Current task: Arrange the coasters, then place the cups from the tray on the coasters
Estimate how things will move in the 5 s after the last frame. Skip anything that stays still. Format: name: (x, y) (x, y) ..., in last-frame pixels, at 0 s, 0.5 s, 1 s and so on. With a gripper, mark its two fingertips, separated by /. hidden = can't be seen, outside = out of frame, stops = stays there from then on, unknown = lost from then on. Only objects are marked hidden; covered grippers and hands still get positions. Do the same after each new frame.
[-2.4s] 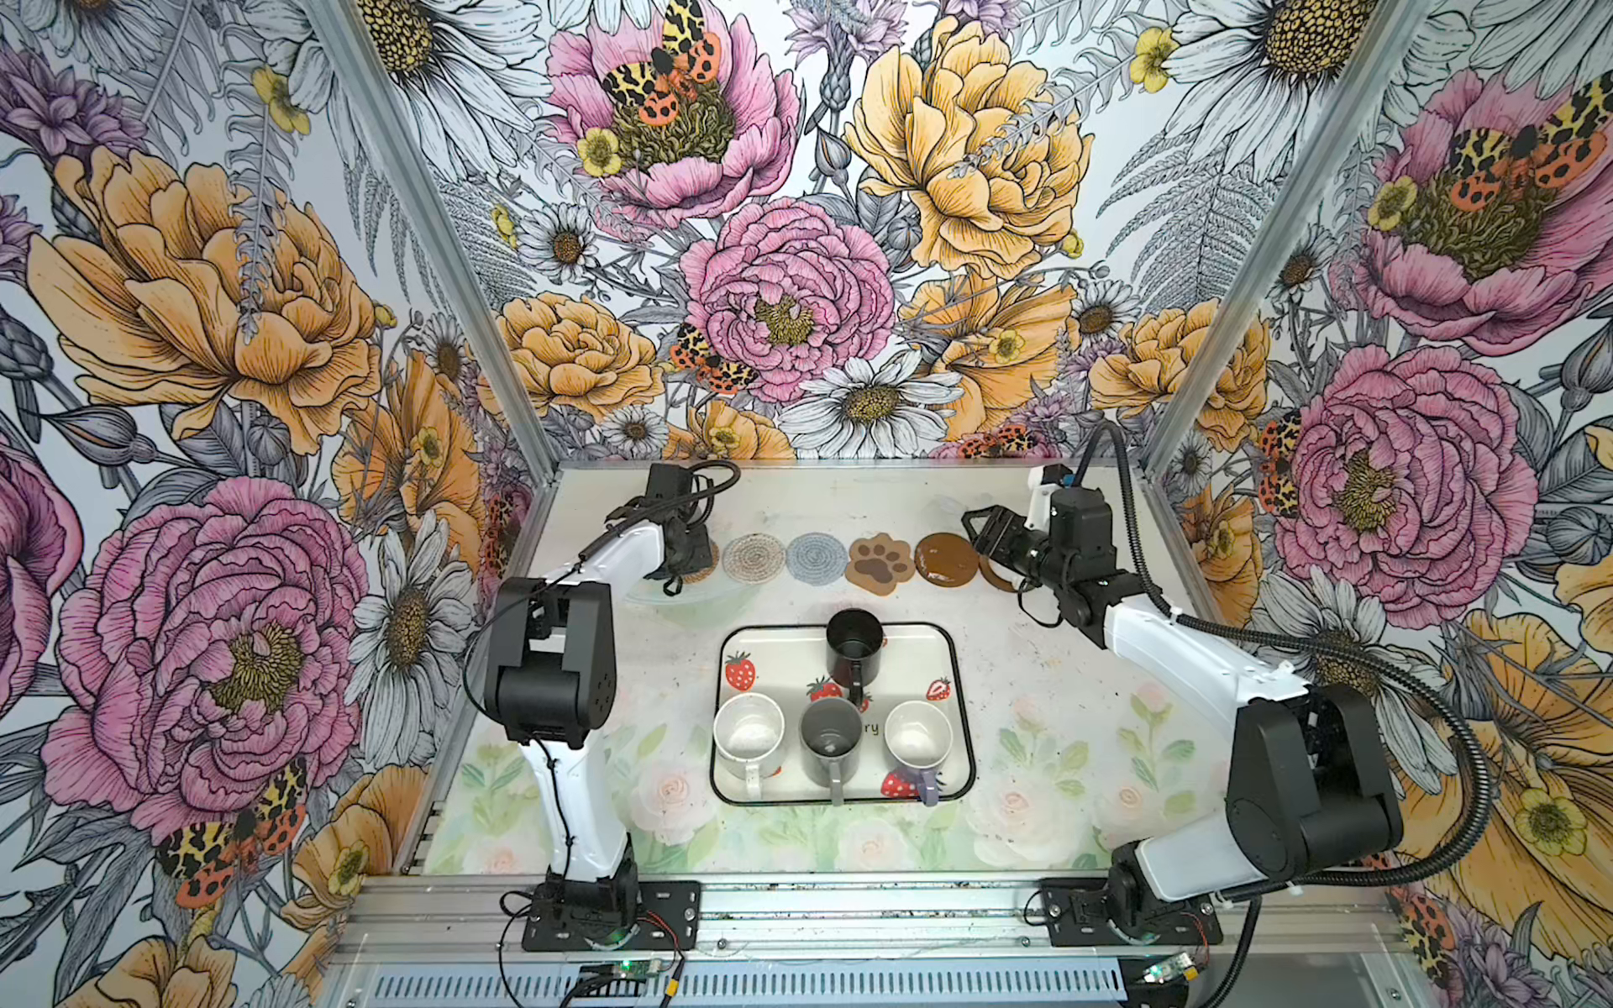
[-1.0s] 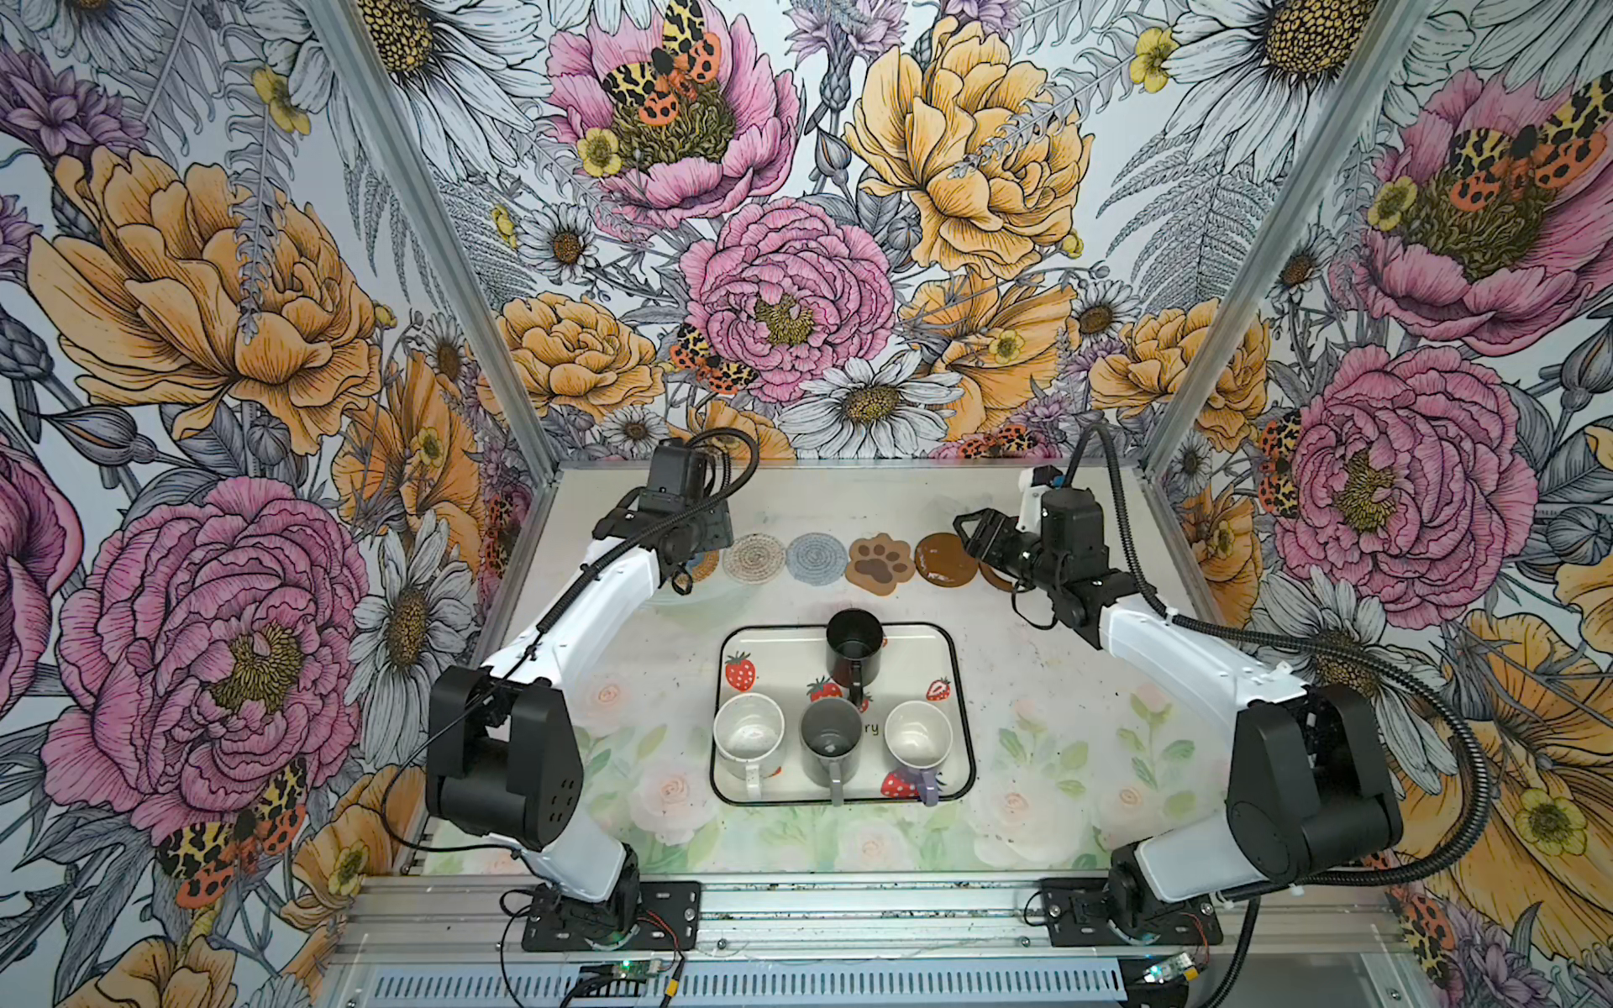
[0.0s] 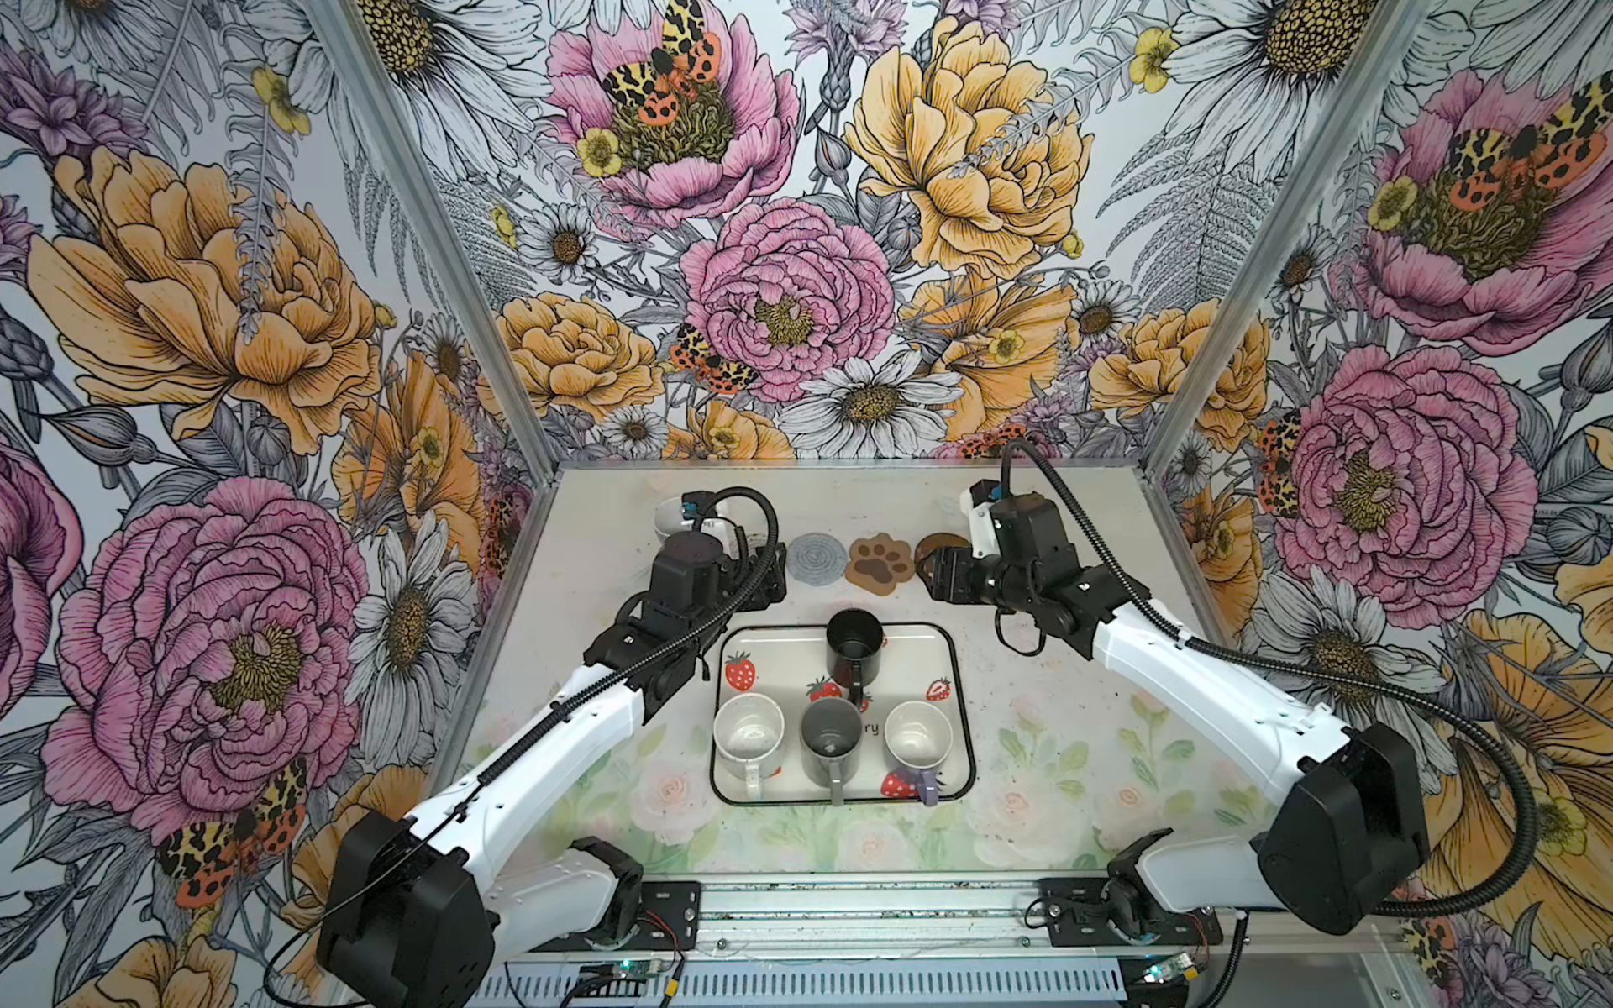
black mug: (854, 650) (854, 650) (854, 650) (854, 650) (854, 650) (854, 650) (854, 650) (856, 649) (857, 647) (857, 646) (880, 619)
robot's left gripper: (731, 555)/(784, 549) (701, 561)/(758, 553) (674, 569)/(732, 557) stops
robot's right gripper: (918, 567)/(956, 568) (891, 620)/(932, 613) (868, 658)/(911, 648) (851, 675)/(896, 663) (843, 680)/(887, 668) (846, 678)/(888, 668) (859, 671)/(893, 664) (865, 673)/(887, 668) (867, 677)/(880, 673) (868, 675)/(878, 672) (882, 657)/(891, 654)

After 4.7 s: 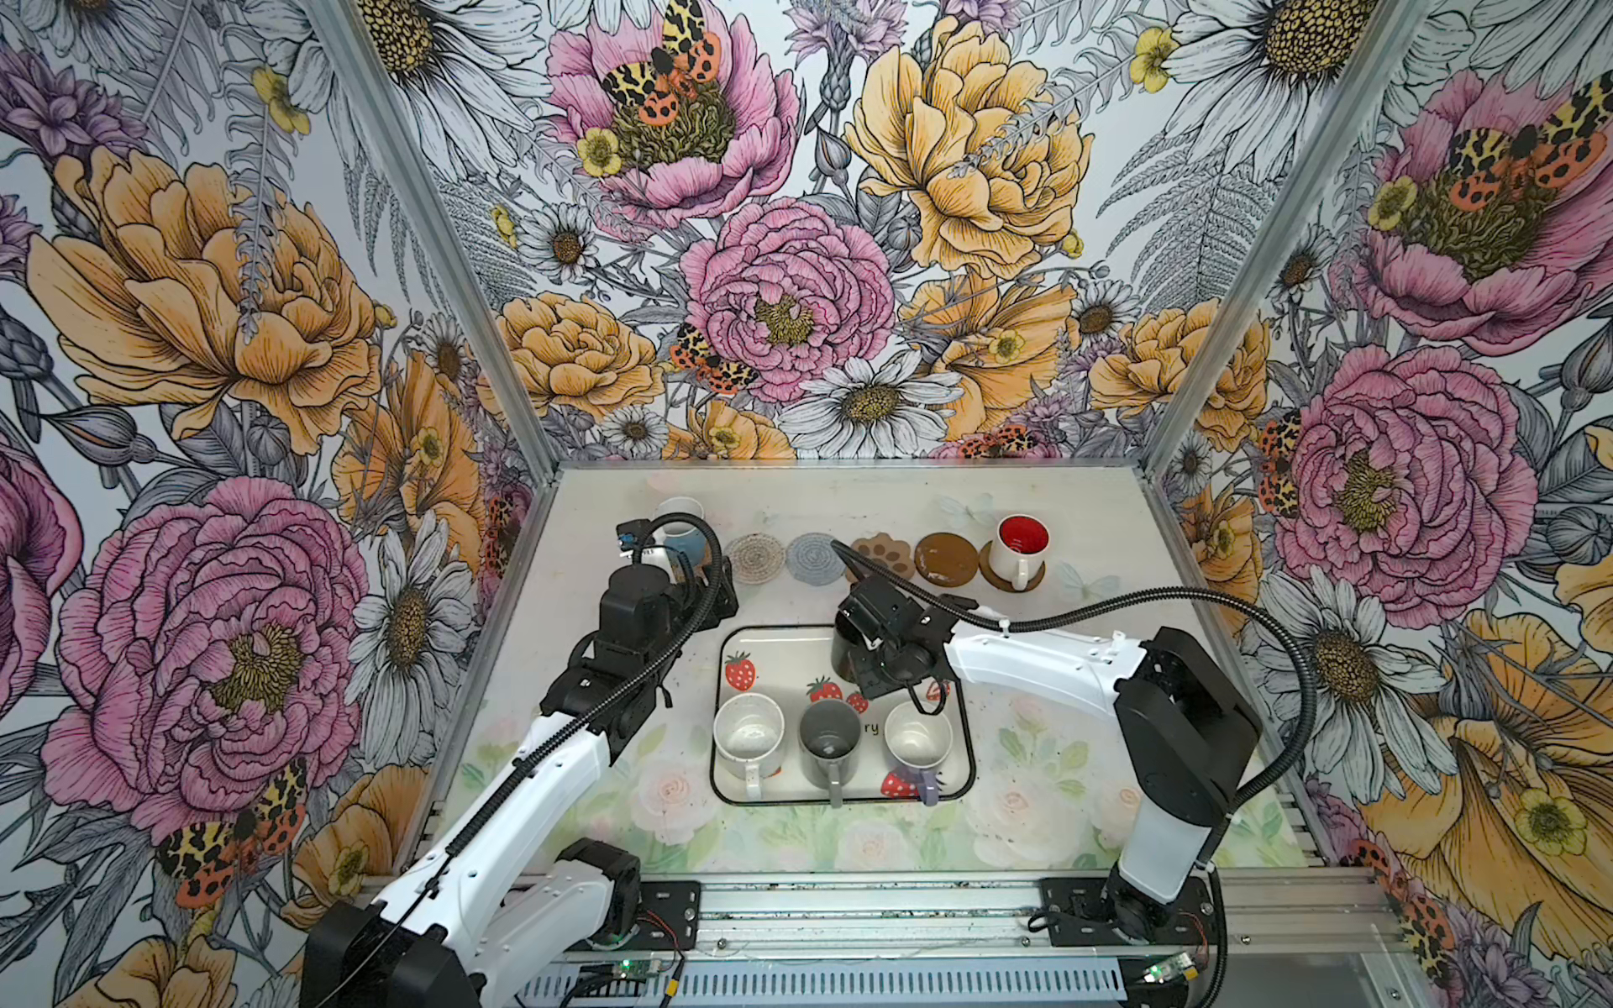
black mug: (857, 645) (895, 602) (922, 567) (943, 537) stops
robot's right gripper: (870, 673)/(879, 670) (900, 637)/(910, 634) (931, 586)/(941, 584) (947, 559)/(957, 557) (948, 552)/(958, 551) (952, 559)/(962, 558) (954, 560)/(964, 559) (954, 562)/(963, 561) (953, 562)/(962, 562) (949, 562)/(963, 562) (942, 560)/(975, 559)

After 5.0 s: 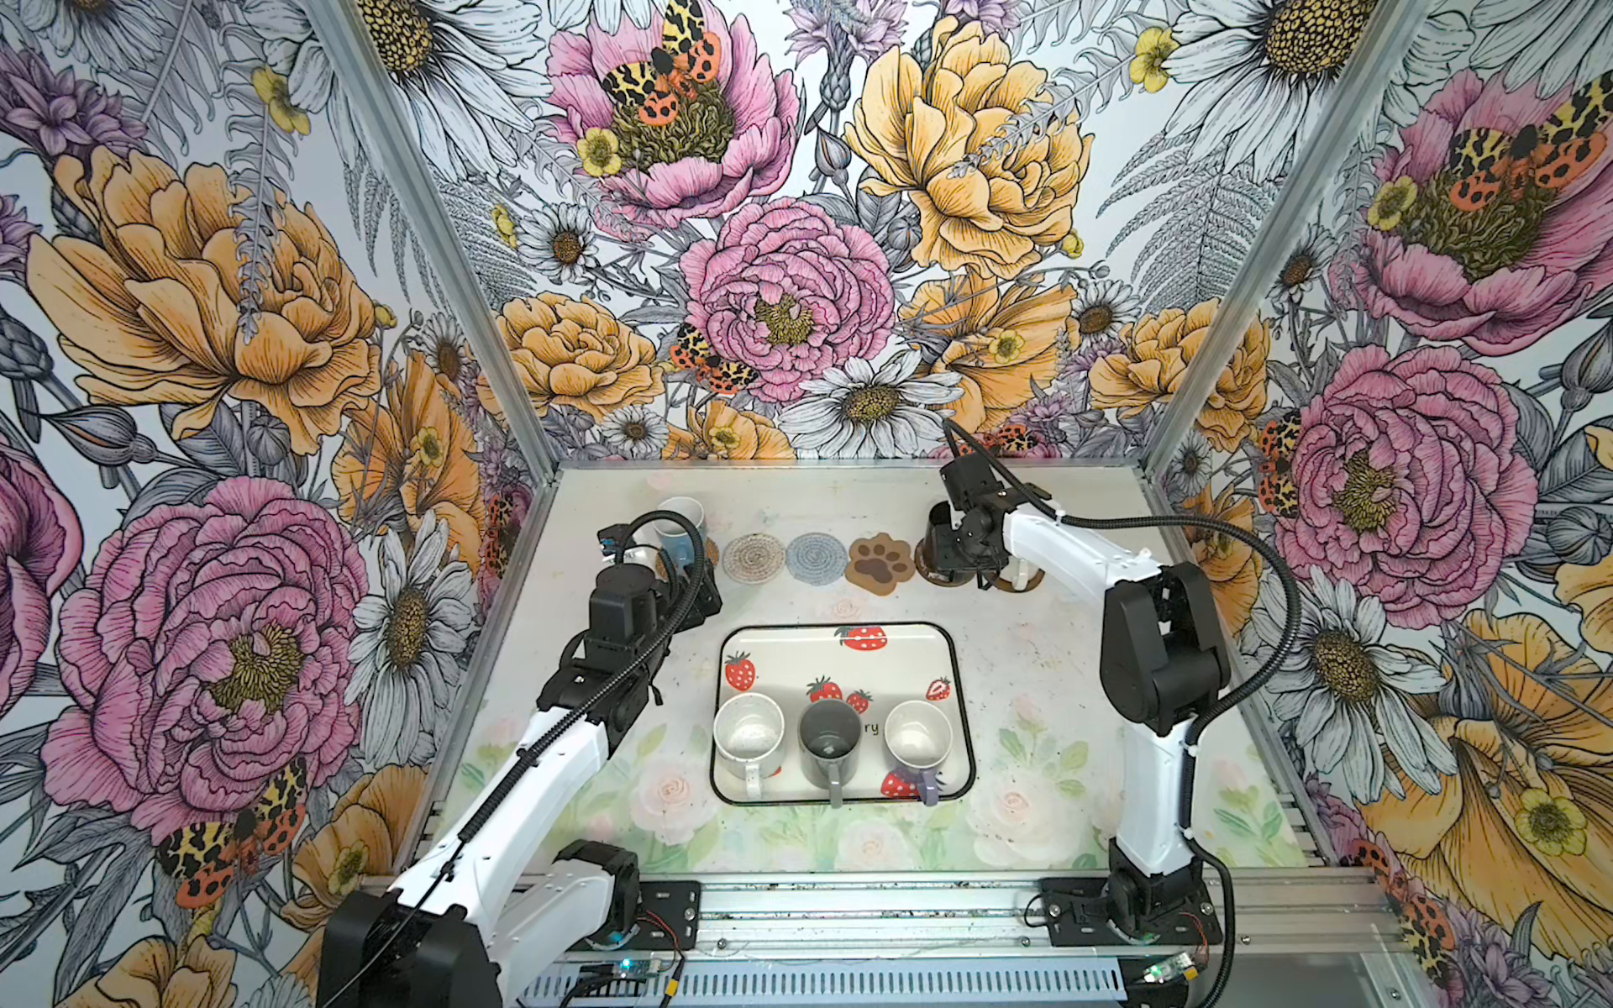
robot's left gripper: (652, 583)/(709, 564) (647, 582)/(702, 561) (652, 567)/(705, 544) (675, 564)/(730, 542) (670, 578)/(727, 560) (688, 637)/(744, 632) (709, 710)/(761, 713) (726, 763)/(779, 766) (714, 774)/(768, 771) (723, 779)/(770, 775) (736, 780)/(768, 776)
robot's right gripper: (942, 560)/(975, 559) (954, 503)/(991, 507) (947, 502)/(978, 511) (918, 475)/(944, 484) (945, 505)/(972, 514) (931, 519)/(957, 527) (923, 518)/(948, 525) (920, 519)/(946, 527) (916, 525)/(941, 532) stops

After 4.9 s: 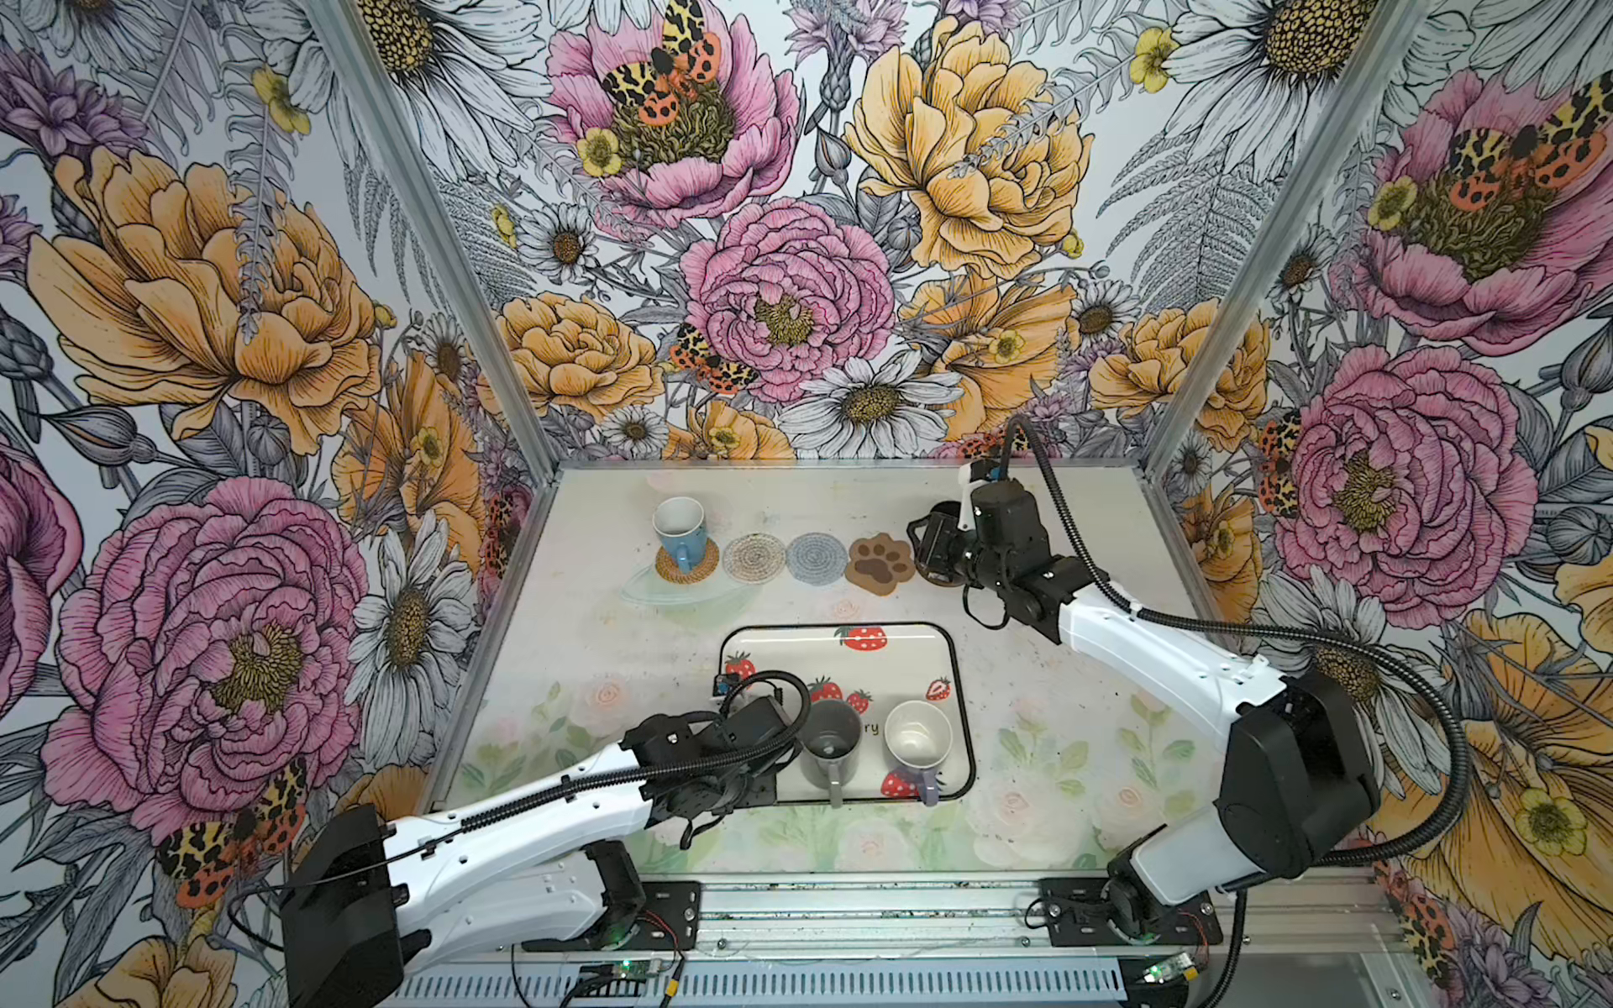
white mug: (749, 738) (749, 738) (749, 737) (753, 730) (752, 698) (751, 632) hidden hidden hidden hidden hidden
robot's left gripper: (732, 778)/(768, 775) (742, 782)/(762, 780) (745, 781)/(758, 780) (745, 774)/(758, 773) (745, 745)/(758, 744) (743, 677)/(756, 676) (746, 609)/(758, 609) (753, 563)/(764, 563) stops
robot's right gripper: (909, 528)/(933, 535) (904, 530)/(928, 537) (904, 530)/(928, 537) (903, 530)/(927, 537) (901, 532)/(924, 539) (912, 530)/(935, 537) (929, 534)/(951, 542) (939, 533)/(960, 541) stops

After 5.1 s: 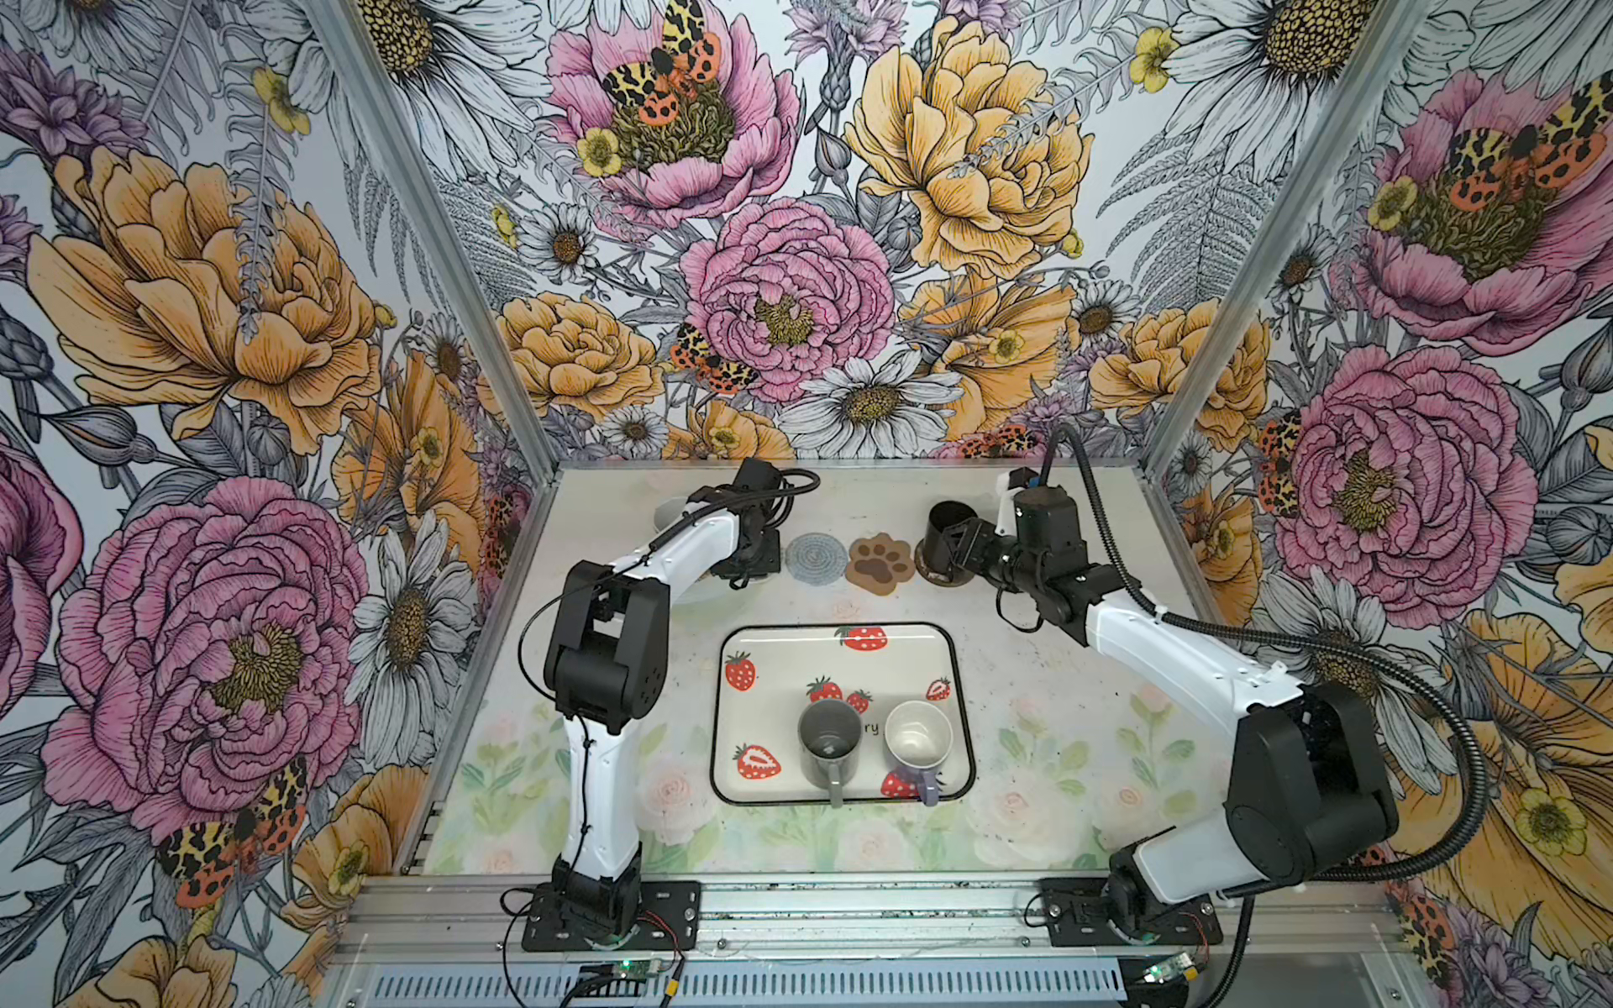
robot's left gripper: (746, 568)/(756, 568) (745, 568)/(755, 567) (746, 568)/(756, 568) (746, 568)/(758, 568) (740, 565)/(773, 563) (733, 551)/(773, 547) (726, 530)/(771, 526) (746, 537)/(800, 534) (716, 555)/(775, 547) (701, 553)/(759, 542) (698, 555)/(755, 543)
robot's right gripper: (946, 533)/(965, 541) (945, 533)/(964, 541) (946, 533)/(964, 541) (946, 533)/(964, 541) (945, 533)/(965, 541) (944, 532)/(966, 542) (944, 536)/(966, 546) (934, 540)/(960, 551) (909, 556)/(937, 564) (914, 584)/(946, 583) (927, 676)/(960, 668)

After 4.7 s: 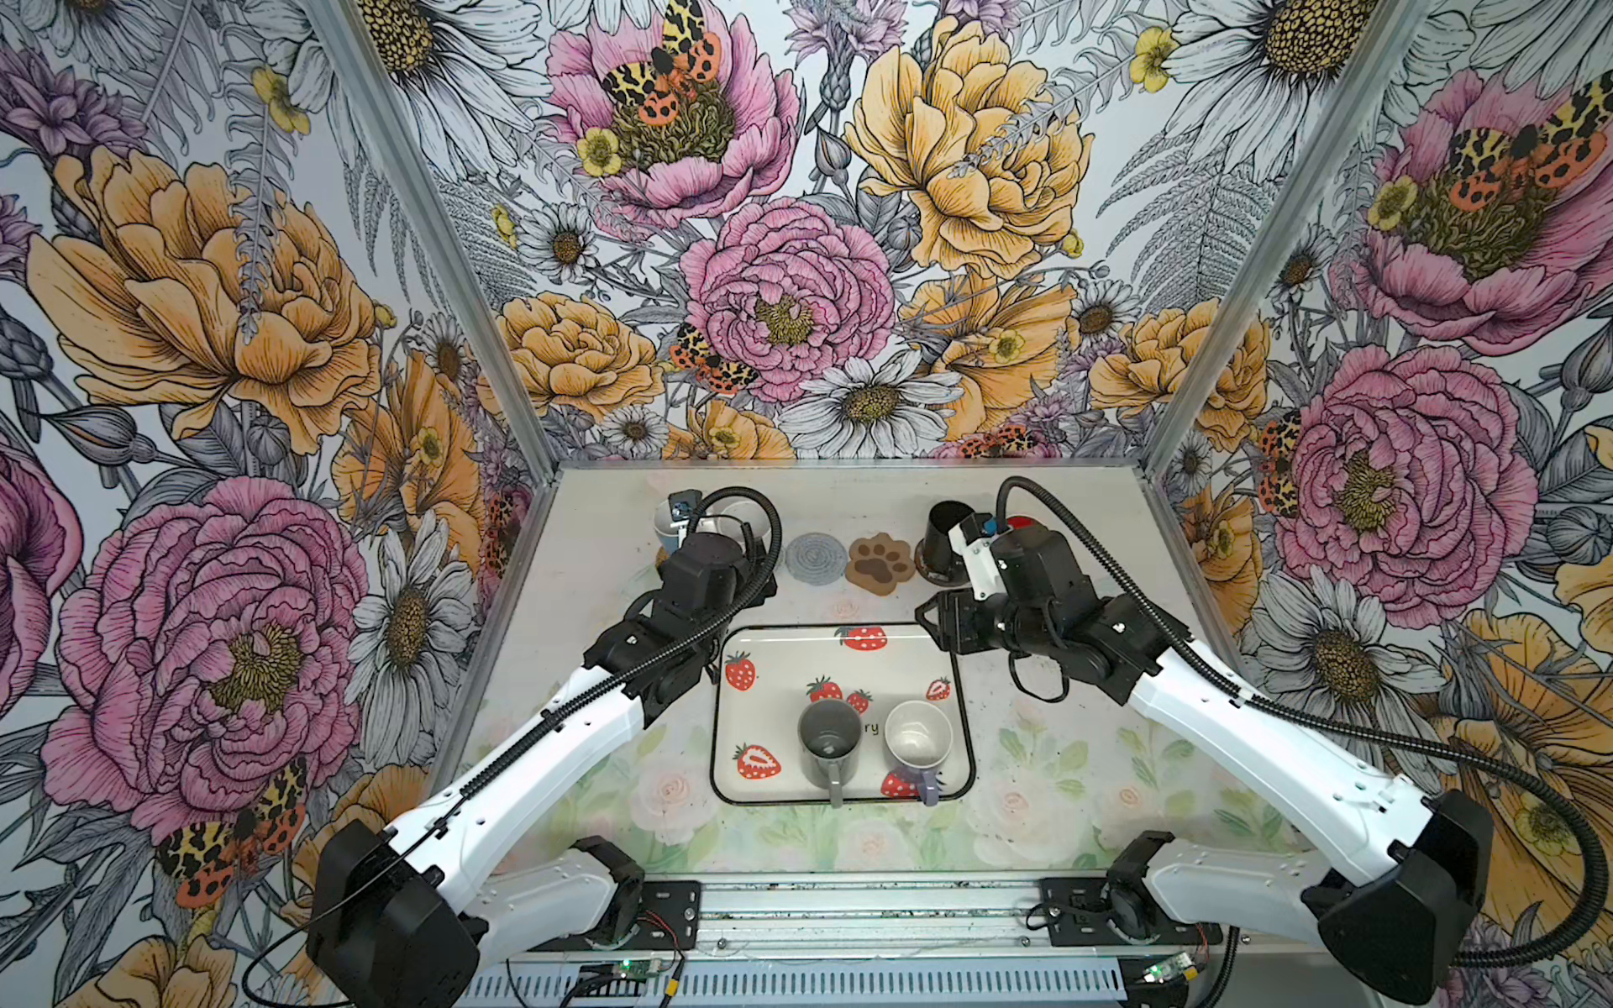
lavender mug with white interior: (917, 741) (917, 741) (917, 741) (917, 741) (917, 741) (917, 741) (914, 741) (912, 741) (916, 732) (922, 720) (918, 685)
robot's right gripper: (917, 616)/(950, 611) (934, 702)/(967, 694) (935, 769)/(969, 759) (925, 795)/(961, 783) (911, 790)/(947, 778) (915, 785)/(940, 777) (918, 780)/(931, 777) (919, 778)/(928, 775) (922, 773)/(932, 770) (929, 761)/(939, 759) (928, 718)/(937, 716)

